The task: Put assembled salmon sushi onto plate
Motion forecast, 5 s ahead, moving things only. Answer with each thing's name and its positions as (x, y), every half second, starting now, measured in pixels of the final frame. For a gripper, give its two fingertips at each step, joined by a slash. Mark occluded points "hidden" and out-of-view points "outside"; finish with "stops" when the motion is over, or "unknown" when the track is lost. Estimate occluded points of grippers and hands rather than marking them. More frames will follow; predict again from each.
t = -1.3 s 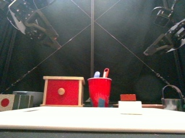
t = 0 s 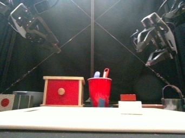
toy salmon sushi: (129, 105) (129, 105) (129, 105) (129, 105) (129, 105) (133, 105) (137, 80) (139, 93) (140, 102) stops
left gripper: (56, 44)/(60, 52) (55, 48)/(58, 56) (54, 53)/(56, 59) (53, 58)/(53, 63) (51, 58)/(50, 64) (51, 58)/(50, 64) (51, 59)/(51, 64) (51, 59)/(51, 64) (51, 59)/(51, 64) (51, 59)/(51, 64) (54, 49)/(55, 57)
right gripper: (138, 52)/(147, 65) (131, 64)/(147, 74) (123, 77)/(147, 83) (116, 89)/(147, 92) (114, 106)/(149, 107) (119, 109)/(142, 108) (127, 84)/(142, 83) (133, 95)/(143, 95) (133, 102)/(148, 103) (127, 86)/(142, 89) (128, 67)/(133, 74)

